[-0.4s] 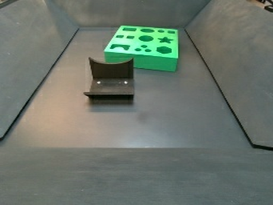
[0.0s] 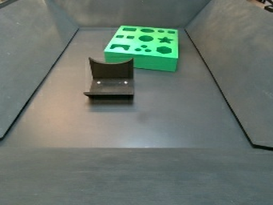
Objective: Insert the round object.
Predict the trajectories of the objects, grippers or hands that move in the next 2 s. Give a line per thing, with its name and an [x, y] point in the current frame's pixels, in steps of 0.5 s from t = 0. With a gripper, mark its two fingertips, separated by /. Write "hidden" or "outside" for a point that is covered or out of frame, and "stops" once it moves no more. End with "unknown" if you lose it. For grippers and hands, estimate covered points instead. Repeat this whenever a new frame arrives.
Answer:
purple cylinder: hidden [148, 0] [149, 13] [147, 24] [145, 33]
robot gripper: outside outside [140, 7]/[159, 7] [138, 19]/[156, 20] [136, 29]/[153, 30]

